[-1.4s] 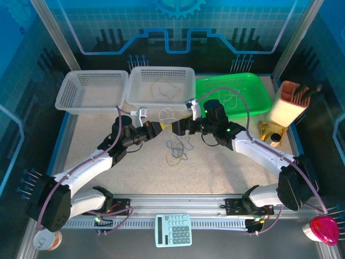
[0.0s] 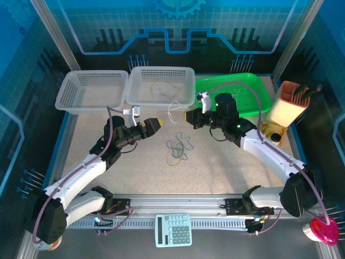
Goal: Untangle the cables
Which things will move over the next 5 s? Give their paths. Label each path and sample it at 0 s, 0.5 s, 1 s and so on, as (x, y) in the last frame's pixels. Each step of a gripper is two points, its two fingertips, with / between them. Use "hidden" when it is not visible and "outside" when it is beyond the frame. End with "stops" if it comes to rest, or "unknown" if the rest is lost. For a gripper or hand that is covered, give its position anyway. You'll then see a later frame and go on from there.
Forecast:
white cable: (176, 110) (177, 104) (177, 100) (177, 101) (178, 104) (179, 106) (173, 110) (163, 117) (167, 117) (165, 118) (169, 114)
robot's left gripper: (155, 124)/(162, 121) (156, 119)/(162, 111) (162, 109)/(163, 99) (169, 103)/(168, 94) (169, 98)/(169, 97) (153, 83)/(153, 83) (156, 77)/(156, 77) (158, 78)/(159, 78) (159, 78)/(159, 78) (160, 78)/(160, 78) (162, 78)/(162, 78)
robot's right gripper: (184, 114)/(184, 114) (187, 109)/(187, 109) (184, 105)/(184, 104) (183, 104)/(184, 104) (185, 105)/(185, 105) (198, 118)/(199, 119) (190, 126)/(197, 126) (185, 119)/(194, 118) (177, 124)/(186, 119) (167, 117)/(175, 109) (159, 116)/(162, 113)

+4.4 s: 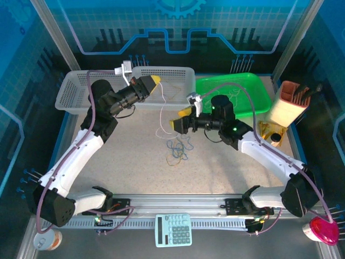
white cable: (164, 118) (169, 115) (169, 110) (170, 103) (187, 79) (232, 74) (230, 84) (227, 94) stops
robot's left gripper: (159, 78)/(159, 78) (162, 79)/(162, 79) (159, 67)/(159, 66) (157, 61)/(157, 61) (158, 89)/(160, 86) (155, 92)/(160, 86) (154, 94)/(158, 88) (152, 105)/(159, 99) (147, 118)/(156, 110) (133, 119)/(144, 109) (132, 120)/(142, 110)
robot's right gripper: (171, 122)/(178, 114) (158, 113)/(163, 107) (167, 134)/(168, 134) (172, 130)/(172, 130) (198, 81)/(199, 81) (226, 71)/(227, 71) (228, 82)/(229, 82) (221, 87)/(235, 92) (189, 112)/(202, 111) (180, 138)/(192, 132) (181, 143)/(189, 138)

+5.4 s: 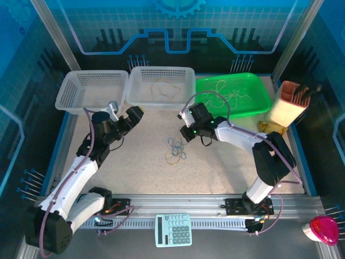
blue cable: (182, 141) (183, 127) (182, 114) (181, 110) (177, 110) (177, 111) (177, 112) (177, 112) (180, 110) (182, 108) (185, 105)
yellow cable: (175, 153) (179, 143) (183, 136) (182, 144) (182, 147) (182, 147) (182, 147) (182, 147) (183, 148) stops
blue cable: (177, 148) (179, 140) (180, 136) (178, 146) (177, 149) stops
robot's left gripper: (133, 120)/(142, 110) (136, 120)/(144, 109) (143, 118)/(149, 107) (156, 122)/(161, 112) (165, 115)/(166, 103) (164, 111)/(166, 105) (168, 112)/(172, 110) (172, 111)/(174, 109) (173, 105)/(174, 105) (175, 85)/(175, 85) (178, 85)/(178, 85)
robot's right gripper: (182, 132)/(183, 132) (182, 115)/(182, 115) (186, 105)/(186, 104) (184, 100)/(184, 100) (181, 100)/(181, 99) (181, 102)/(181, 102) (181, 102)/(181, 102) (181, 102)/(181, 102) (181, 103)/(181, 103) (185, 113)/(194, 109) (184, 112)/(193, 105)

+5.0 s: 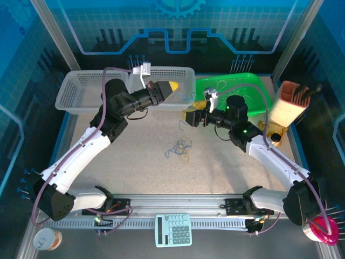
blue cable: (185, 105) (176, 94) (167, 82) (148, 74) (123, 69) (110, 76) (112, 93) (112, 99) stops
robot's left gripper: (178, 85)/(178, 85) (179, 78)/(179, 78) (152, 51)/(152, 51) (119, 36)/(119, 36) (93, 34)/(93, 34) (91, 44)/(91, 43) (89, 71)/(98, 61) (89, 67)/(99, 54) (125, 102)/(136, 92) (134, 126)/(144, 116) (135, 125)/(145, 115)
robot's right gripper: (184, 112)/(193, 105) (181, 103)/(184, 101) (183, 114)/(183, 114) (176, 117)/(185, 114) (182, 116)/(191, 112) (187, 123)/(196, 119) (186, 129)/(197, 124) (183, 134)/(194, 129) (183, 144)/(194, 140) (181, 151)/(189, 148) (181, 151)/(186, 149)

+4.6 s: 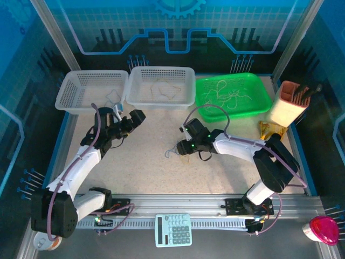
yellow cable: (184, 149) (184, 150) (179, 129) (176, 117) (174, 110) (173, 105) (173, 104) (173, 104) (174, 105) (175, 106) (173, 98)
blue cable: (177, 149) (177, 149) (171, 144) (168, 142) (167, 140) stops
robot's left gripper: (134, 125)/(145, 116) (135, 125)/(145, 116) (136, 121)/(146, 111) (143, 115)/(150, 104) (159, 114)/(160, 101) (164, 110)/(162, 100) (166, 106)/(164, 98) (167, 105)/(165, 100) (167, 103)/(166, 102) (157, 92)/(157, 92) (148, 64)/(148, 64)
robot's right gripper: (180, 149)/(188, 146) (182, 151)/(185, 150) (178, 133)/(179, 133) (183, 116)/(184, 116) (180, 110)/(180, 110) (179, 102)/(179, 102) (179, 102)/(179, 102) (179, 102)/(179, 102) (178, 103)/(179, 103) (185, 112)/(185, 112) (188, 129)/(188, 129)

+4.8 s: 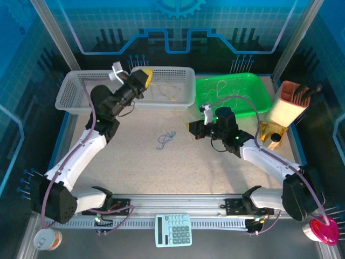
yellow cable: (174, 105) (171, 88) (169, 71) (163, 44) (163, 57) (167, 76) (170, 92) stops
robot's left gripper: (151, 70)/(151, 70) (146, 61)/(146, 61) (157, 48)/(157, 48) (158, 8)/(158, 8) (158, 20)/(158, 20) (161, 45)/(162, 43) (149, 65)/(161, 57) (136, 71)/(149, 63) (132, 117)/(143, 109) stops
robot's right gripper: (188, 125)/(188, 125) (188, 127)/(188, 127) (179, 127)/(180, 127) (176, 129)/(186, 127) (184, 128)/(195, 126) (186, 129)/(197, 127) (185, 132)/(196, 129) (177, 135)/(188, 132) (171, 135)/(181, 134) (170, 133)/(177, 133) (173, 133)/(174, 133)

